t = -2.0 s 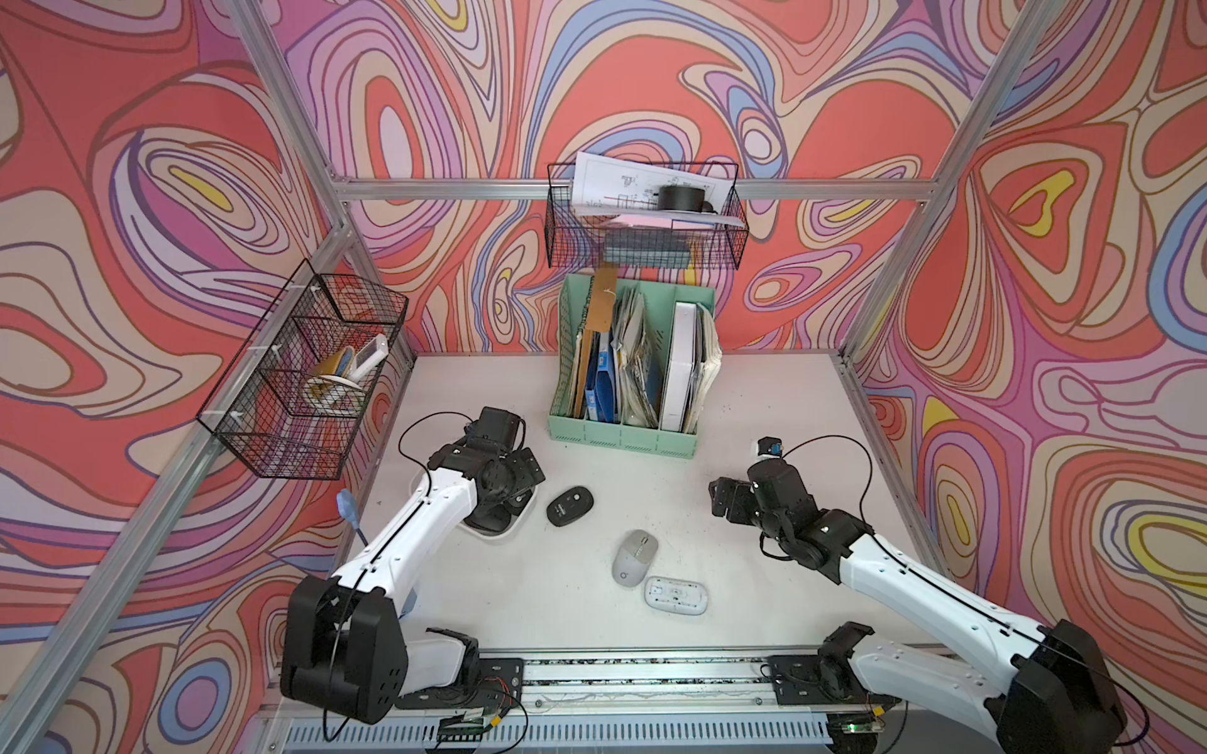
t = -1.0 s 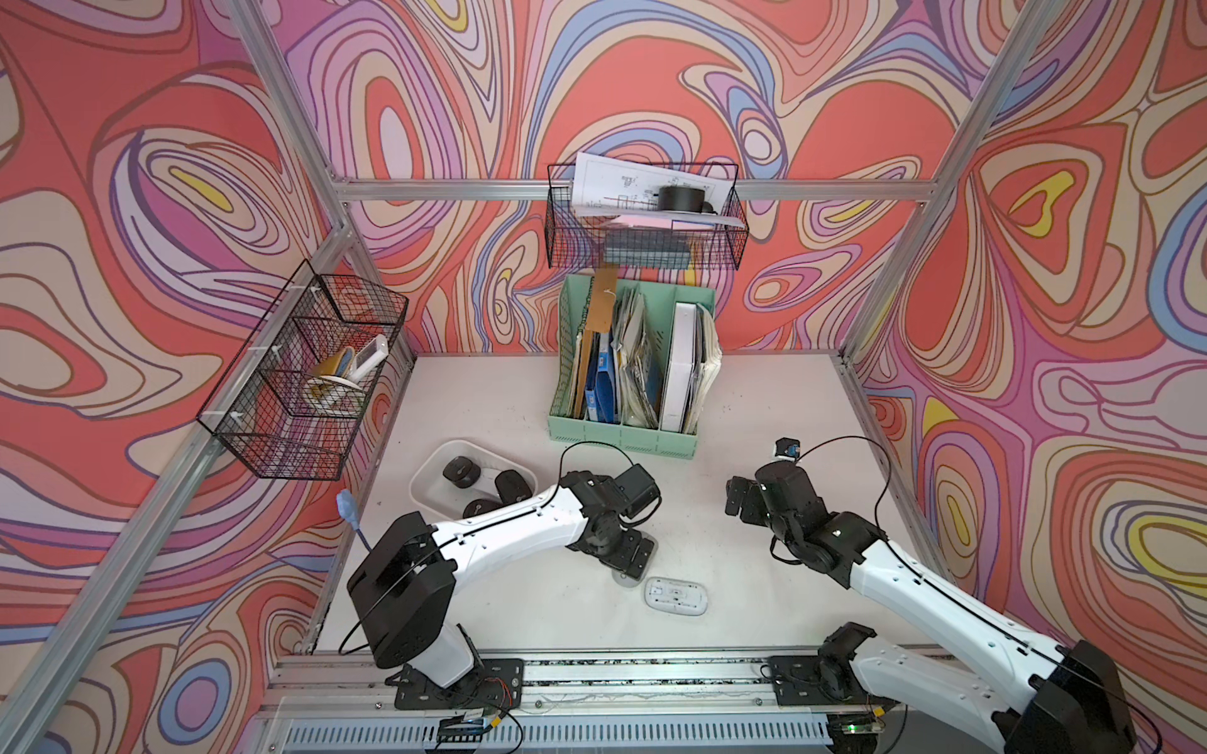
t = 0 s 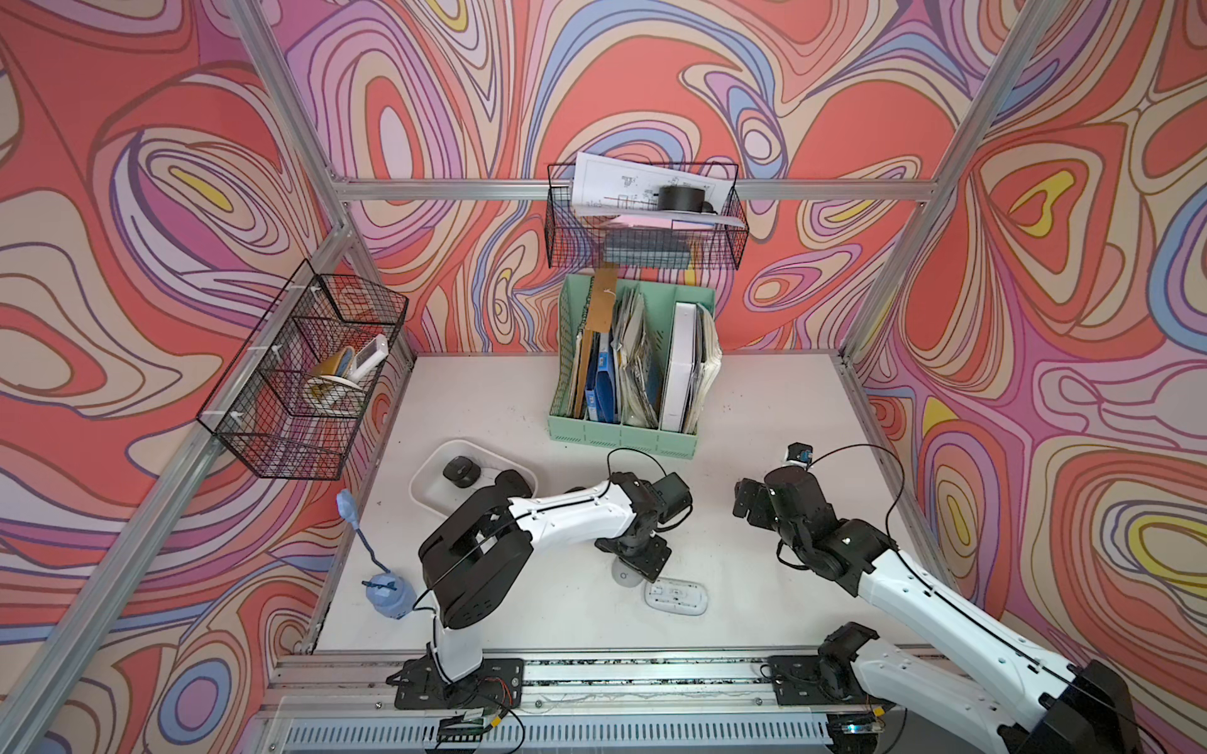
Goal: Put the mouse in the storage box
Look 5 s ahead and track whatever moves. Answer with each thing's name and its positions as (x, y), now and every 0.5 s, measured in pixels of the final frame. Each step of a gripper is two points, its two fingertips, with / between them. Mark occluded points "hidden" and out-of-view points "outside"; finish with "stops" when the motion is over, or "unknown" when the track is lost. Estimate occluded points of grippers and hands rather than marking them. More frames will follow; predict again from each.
gray mouse: (634, 556) (624, 545) (588, 501) (499, 502) (482, 505) (476, 504) (466, 503) (458, 503) hidden hidden hidden
robot's left gripper: (617, 551)/(652, 573) (620, 551)/(645, 567) (575, 493)/(607, 499) (471, 508)/(503, 495) (457, 507)/(484, 489) (453, 506)/(482, 483) (444, 502)/(480, 471) (442, 508)/(480, 470) (433, 524)/(473, 485) stops
robot's right gripper: (740, 486)/(787, 498) (735, 490)/(782, 500) (710, 501)/(757, 505) (681, 508)/(727, 502) (669, 509)/(714, 500) (666, 510)/(711, 501) (650, 512)/(695, 498) (605, 516)/(647, 491) (552, 536)/(586, 500) (545, 524)/(573, 491) (552, 511)/(572, 489)

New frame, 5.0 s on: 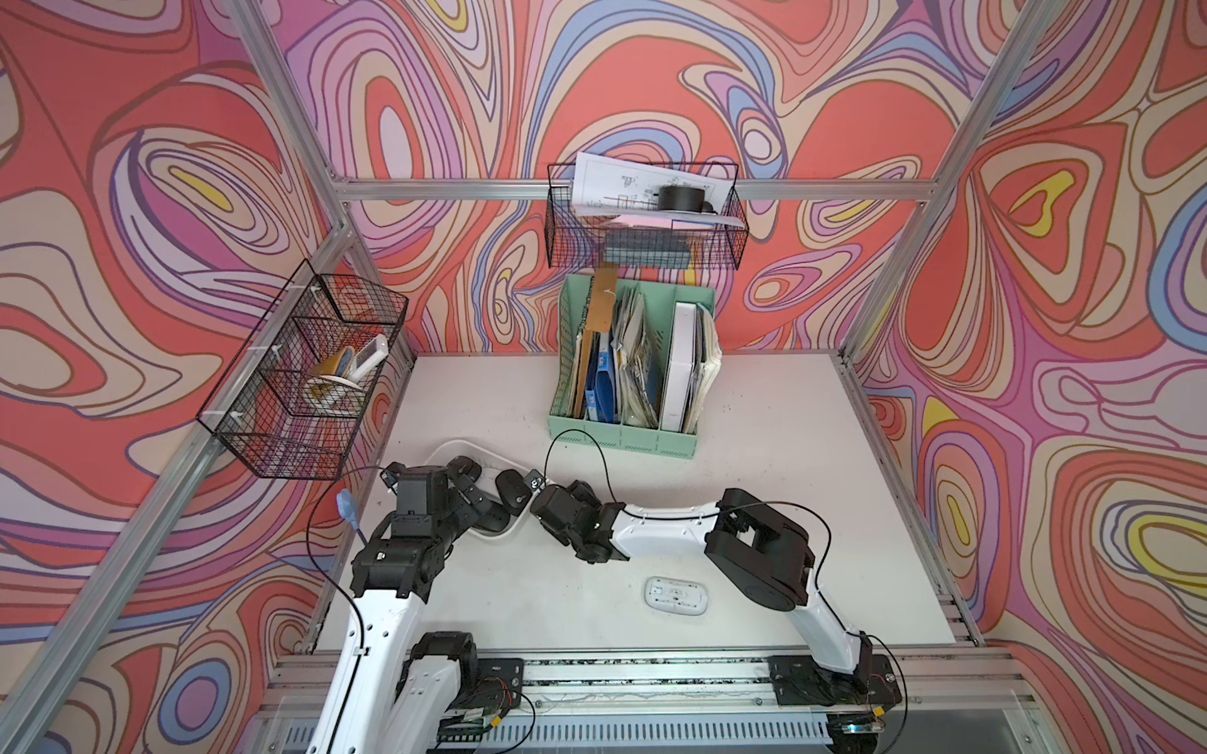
robot's right gripper: (552, 511)/(572, 489) (551, 511)/(578, 487) (553, 516)/(585, 491) (556, 515)/(587, 493) (568, 514)/(599, 494) (580, 510)/(600, 497) (615, 521)/(628, 516) (601, 493)/(639, 488) (604, 504)/(636, 504) (604, 499)/(634, 501) (603, 495)/(621, 496)

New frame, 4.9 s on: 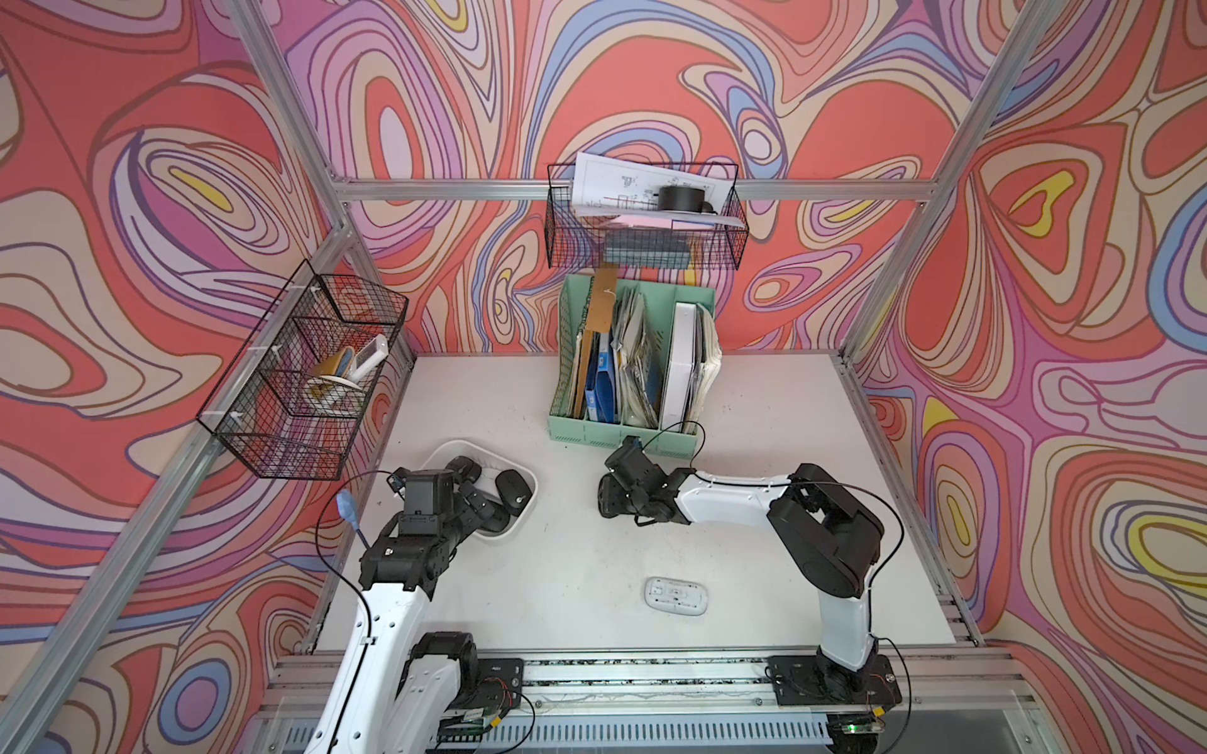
black mouse: (611, 496) (603, 496) hidden hidden hidden hidden hidden (517, 496) stops
robot's left gripper: (435, 535)/(477, 498) (432, 529)/(475, 492) (397, 514)/(445, 474) (343, 532)/(397, 486) (332, 538)/(388, 490) (326, 541)/(384, 492) (326, 541)/(384, 492) (401, 505)/(454, 471) (511, 526)/(561, 515) (605, 573)/(650, 603) (670, 592)/(691, 643)
robot's right gripper: (601, 495)/(623, 497) (597, 493)/(611, 491) (545, 491)/(558, 481) (508, 493)/(516, 480) (492, 497)/(496, 483) (488, 506)/(491, 482) (479, 511)/(488, 475) (550, 475)/(584, 446) (709, 484)/(750, 488) (753, 490)/(794, 506) (763, 488)/(802, 507)

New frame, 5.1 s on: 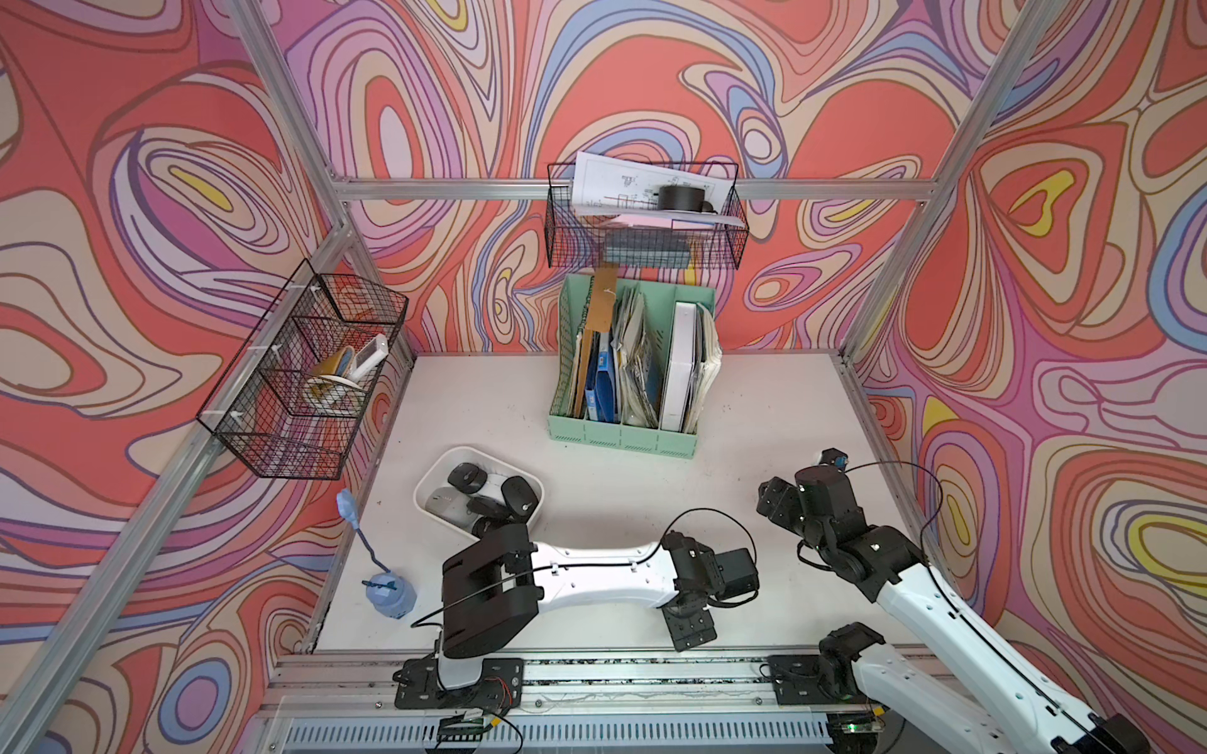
white mouse: hidden hidden hidden hidden (634, 520) (562, 497) (540, 487) (536, 487) (534, 490) hidden hidden
robot's left gripper: (672, 586)/(691, 636) (678, 584)/(689, 621) (672, 575)/(685, 611) (664, 568)/(677, 595) (626, 519)/(648, 532) (545, 495)/(566, 485) (537, 489)/(551, 473) (532, 493)/(541, 472) (533, 500)/(539, 476) (531, 501)/(535, 474) (475, 478)/(498, 438)
robot's right gripper: (764, 488)/(803, 507) (765, 487)/(804, 506) (765, 487)/(804, 506) (764, 487)/(803, 506) (748, 484)/(786, 501) (739, 481)/(775, 497) (670, 497)/(704, 496) (559, 492)/(587, 473) (531, 500)/(552, 483) (529, 489)/(538, 481) (526, 469)/(537, 461)

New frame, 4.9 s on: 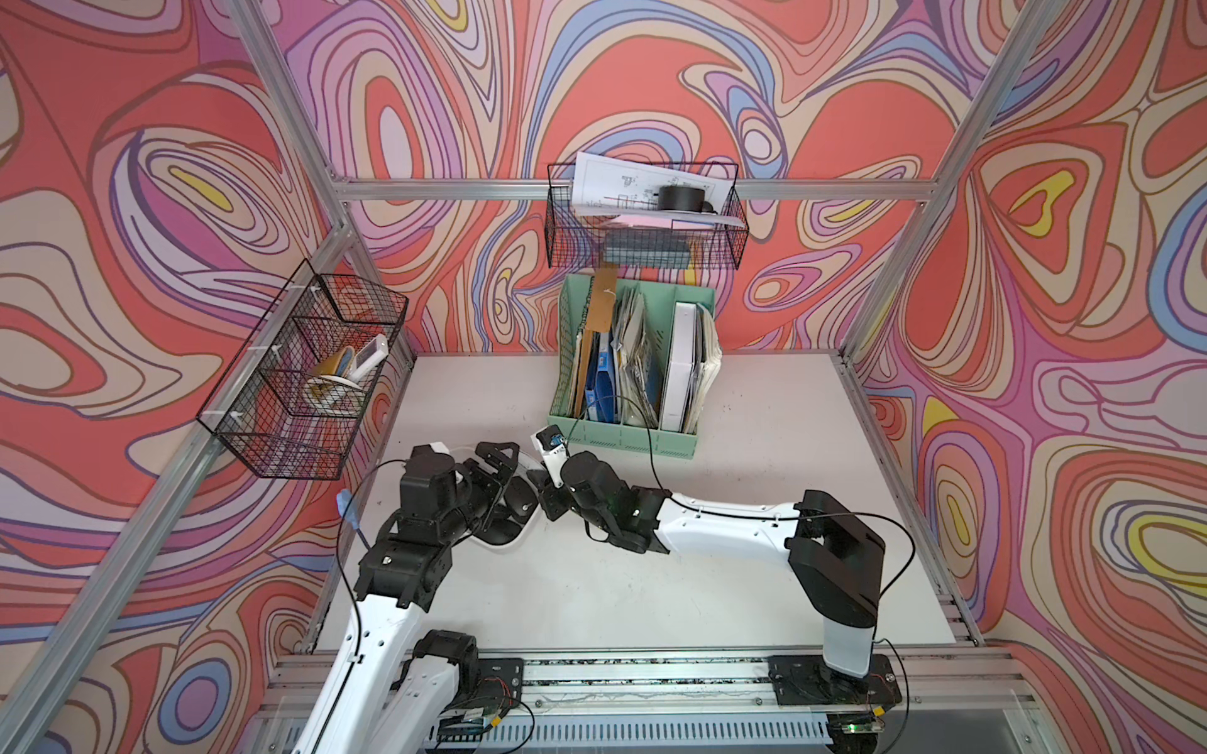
robot's left gripper: (498, 487)/(516, 447) (387, 499)/(425, 454) (359, 517)/(404, 471) (354, 519)/(401, 472) (363, 518)/(410, 473) (441, 484)/(485, 454) (466, 442)/(517, 430) (458, 452)/(507, 447) stops
robot's right gripper: (530, 473)/(540, 466) (504, 494)/(511, 484) (489, 497)/(493, 486) (485, 506)/(493, 477) (481, 496)/(502, 457) (616, 432)/(660, 413) (735, 431)/(788, 440) (770, 436)/(822, 449) (774, 440)/(824, 454) (772, 435)/(821, 444) (770, 434)/(817, 441)

